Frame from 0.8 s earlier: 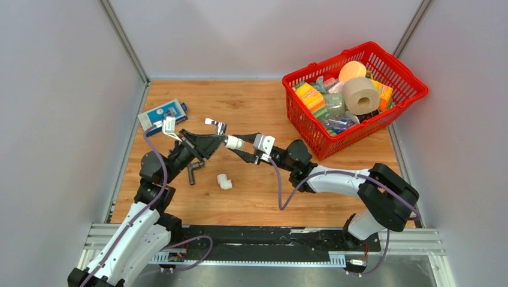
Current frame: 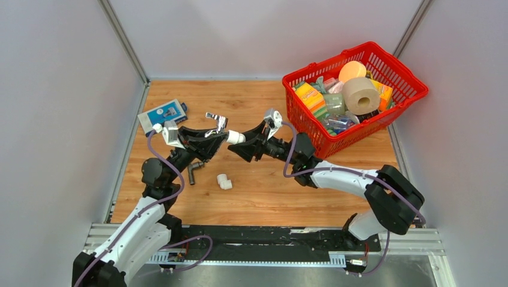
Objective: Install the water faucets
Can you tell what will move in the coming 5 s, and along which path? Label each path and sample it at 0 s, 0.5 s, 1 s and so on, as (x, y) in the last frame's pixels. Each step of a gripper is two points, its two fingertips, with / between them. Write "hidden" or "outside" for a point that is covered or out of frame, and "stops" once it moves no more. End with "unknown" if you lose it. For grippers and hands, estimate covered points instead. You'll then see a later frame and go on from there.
chrome faucet: (217, 126) (215, 127) (217, 129) (221, 127) (226, 131) hidden (234, 120) stops
robot's left gripper: (222, 128)/(226, 132) (218, 128)/(222, 130) (219, 135)/(224, 137) (188, 134)/(203, 136) (156, 148)/(178, 146) (152, 150)/(176, 147) (152, 150)/(177, 147) (152, 150)/(178, 147) (170, 151)/(193, 147) (182, 166)/(202, 158) (186, 173)/(206, 165)
robot's right gripper: (228, 146)/(232, 138) (228, 153)/(235, 133) (221, 146)/(224, 138) (219, 141)/(222, 133) (233, 138)/(238, 132) (232, 128)/(243, 120) (231, 110)/(250, 99) (250, 113)/(271, 102) (261, 122)/(282, 110) (259, 128)/(279, 114) (255, 134)/(274, 120)

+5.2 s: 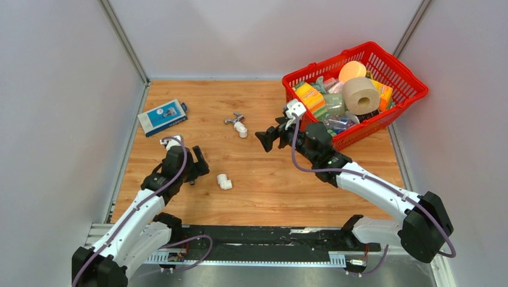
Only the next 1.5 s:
robot's left gripper: (187, 172)/(206, 165) (172, 157)/(194, 149) (131, 153)/(157, 143) (114, 159)/(141, 147)
robot's right gripper: (257, 133)/(276, 119) (293, 118)/(319, 116) (341, 118)/(370, 123) (371, 127)/(401, 136)

